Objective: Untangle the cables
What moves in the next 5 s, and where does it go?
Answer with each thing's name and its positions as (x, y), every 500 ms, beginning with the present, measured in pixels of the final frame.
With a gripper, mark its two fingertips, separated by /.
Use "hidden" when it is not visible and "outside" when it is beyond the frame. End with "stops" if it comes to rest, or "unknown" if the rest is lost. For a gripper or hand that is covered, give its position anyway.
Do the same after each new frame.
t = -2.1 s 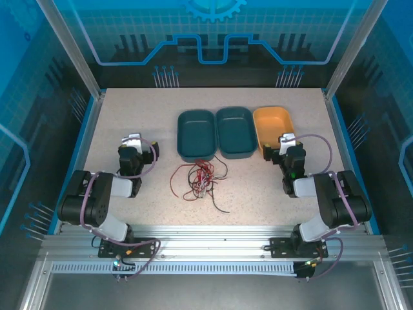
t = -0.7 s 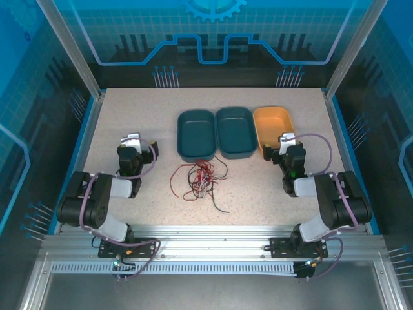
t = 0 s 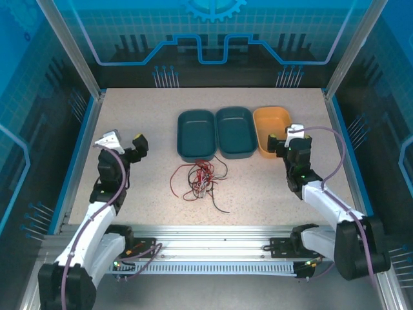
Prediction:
red cable: (204, 169) (204, 169) (204, 169) (204, 169) (204, 169) (210, 168) (221, 165) (226, 162) (230, 160) (236, 158) (240, 155)
red cable: (200, 183) (200, 183) (200, 183) (200, 183) (200, 184) (205, 187) (217, 188) (221, 188) (223, 187) (232, 188) (240, 187)
red cable: (192, 176) (192, 176) (192, 176) (192, 176) (191, 175) (194, 174) (207, 173) (213, 172) (216, 172) (223, 172) (228, 171)
black cable: (207, 182) (207, 182) (207, 182) (207, 182) (207, 183) (209, 184) (219, 183) (223, 183) (225, 183) (233, 181) (237, 179)
white cable: (206, 183) (206, 183) (206, 183) (206, 183) (206, 183) (212, 183) (223, 183) (227, 183) (229, 183) (238, 181) (243, 176)
robot's left gripper: (117, 142)/(139, 135) (152, 169)/(169, 161) (155, 174)/(172, 165) (155, 172)/(172, 163) (156, 172)/(172, 163) (168, 163)/(184, 158) (192, 161)/(209, 163) (204, 162)/(217, 166) (209, 162)/(222, 165) (218, 173)/(228, 176) (229, 176)/(234, 179)
robot's right gripper: (275, 135)/(300, 136) (252, 149)/(275, 150) (220, 166)/(231, 167) (207, 165)/(214, 166) (208, 167)/(209, 167) (214, 160)/(214, 160) (226, 156)/(227, 156) (233, 153)/(233, 153) (241, 148)/(241, 148) (246, 145)/(246, 144) (244, 141)/(245, 140)

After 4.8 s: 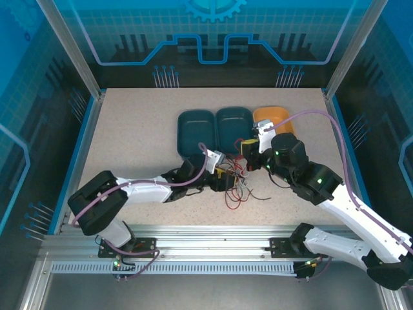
red cable: (239, 157) (242, 153) (244, 152) (245, 151) (245, 150) (246, 144) (242, 135) (259, 109) (225, 105) (195, 113) (192, 119)
red cable: (237, 189) (244, 185) (242, 186) (242, 186) (241, 185) (236, 185) (224, 185) (210, 185) (197, 188) (187, 191) (175, 192)
red cable: (226, 172) (229, 170) (228, 170) (228, 170) (225, 170) (213, 169) (195, 170) (178, 172) (166, 174) (157, 177) (147, 179)
black cable: (237, 181) (237, 176) (237, 176) (239, 176) (238, 177) (231, 179) (218, 180) (202, 183) (189, 187) (178, 191) (166, 191)
white cable: (241, 180) (246, 172) (246, 173) (247, 173) (245, 173) (235, 174) (220, 173) (202, 173) (186, 176) (173, 179) (161, 178)
robot's left gripper: (226, 174)/(235, 179) (231, 178)/(233, 179) (226, 178)/(232, 182) (229, 169)/(243, 182) (234, 171)/(240, 176) (228, 180)/(228, 180) (210, 181)/(210, 181) (192, 181)/(192, 181) (173, 179)/(173, 179) (164, 183)/(164, 183) (151, 183)/(151, 183)
robot's right gripper: (243, 144)/(244, 144) (249, 137)/(250, 137) (254, 134)/(254, 134) (252, 138)/(252, 137) (252, 139)/(253, 139) (261, 132)/(262, 131) (257, 121)/(258, 121) (273, 95)/(274, 94) (224, 87)/(225, 87) (191, 91)/(191, 91) (187, 101)/(188, 101)

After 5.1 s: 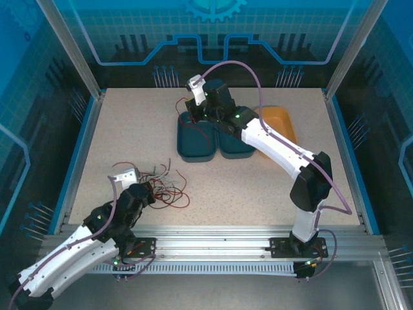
red cable: (192, 120) (195, 127) (193, 136) (195, 138) (197, 134) (200, 138) stops
red cable: (173, 192) (172, 190) (175, 183) (179, 179) (181, 179) (183, 179) (183, 179) (184, 180) (184, 181) (184, 181) (189, 180)
red cable: (145, 179) (137, 183) (141, 179) (148, 174) (150, 174) (151, 174) (152, 175) (152, 176) stops
black cable: (163, 191) (160, 189) (161, 183) (165, 179) (166, 178) (167, 178) (167, 179) stops
white cable: (158, 178) (156, 179) (161, 175) (166, 171) (168, 170) (169, 171) (169, 172) (170, 174) stops
robot's left gripper: (147, 183)/(147, 183) (147, 179)/(147, 179) (152, 168)/(152, 168) (157, 163)/(157, 163) (160, 163)/(160, 163) (162, 164)/(162, 164) (159, 168)/(159, 168) (159, 172)/(160, 172) (160, 177)/(160, 177) stops
robot's right gripper: (188, 103)/(188, 103) (194, 114)/(194, 114) (196, 135)/(196, 134) (203, 142)/(204, 142) (207, 135)/(208, 135) (201, 141)/(210, 139) (200, 145)/(213, 142) (198, 165)/(207, 163) (198, 179)/(206, 177) (196, 183)/(204, 180) (201, 184)/(204, 182)

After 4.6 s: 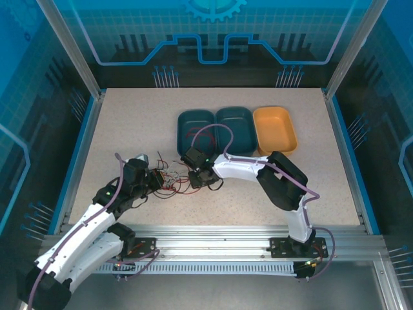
red cable: (185, 181) (190, 179) (194, 177) (205, 174) (223, 167) (244, 157) (264, 141) (253, 117) (217, 89) (203, 85) (199, 107)
black cable: (167, 181) (169, 182) (171, 182) (172, 182) (173, 182) stops
robot's left gripper: (160, 177)/(160, 177) (160, 177)/(160, 177) (156, 177)/(157, 177) (154, 180)/(154, 180) (152, 180)/(152, 180) (152, 181)/(152, 181) (152, 182)/(152, 182) (150, 183)/(159, 178) (147, 182)/(164, 170) stops
robot's right gripper: (196, 183)/(204, 181) (202, 183)/(204, 183) (219, 181)/(219, 181) (237, 169)/(238, 169) (256, 159)/(257, 159) (281, 145)/(282, 145) (300, 130)/(301, 130) (278, 94)/(279, 94) (234, 59)/(235, 59) (216, 51)/(216, 51) (211, 88)/(211, 88)

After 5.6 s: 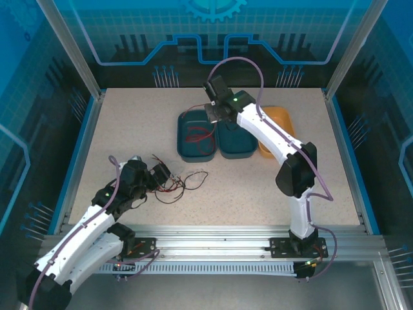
red cable: (199, 125) (197, 135) (196, 140) stops
robot's left gripper: (147, 183)/(165, 171) (147, 183)/(164, 171) (147, 184)/(164, 172) (147, 184)/(164, 172) (145, 185)/(163, 172) (133, 186)/(149, 169) (135, 188)/(150, 171) (135, 189)/(150, 172) (136, 190)/(151, 173) (144, 185)/(156, 172) (151, 183)/(160, 173)
robot's right gripper: (217, 112)/(217, 112) (217, 124)/(217, 124) (208, 126)/(208, 126) (202, 131)/(207, 128) (202, 126)/(211, 121) (184, 162)/(191, 158) (174, 181)/(181, 177) (170, 180)/(176, 176) (171, 178)/(172, 178) (172, 173)/(172, 173) (170, 168)/(170, 168)

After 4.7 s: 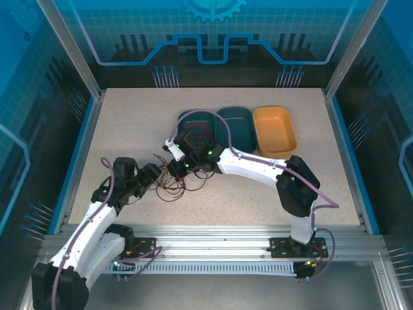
red cable: (165, 176) (166, 173) (166, 160) (165, 145) (170, 129) (183, 119) (191, 125) (192, 132) (193, 135) stops
robot's left gripper: (148, 183)/(158, 172) (152, 185)/(159, 177) (151, 187)/(157, 180) (148, 189)/(162, 173) stops
robot's right gripper: (170, 171)/(170, 170) (170, 163)/(171, 163) (172, 156)/(172, 156) (177, 138)/(177, 137) (178, 114)/(178, 114) (190, 101)/(190, 101) (197, 111)/(198, 111) (198, 119)/(199, 119) (198, 123)/(198, 123) (200, 132)/(201, 132) (202, 143)/(204, 142)

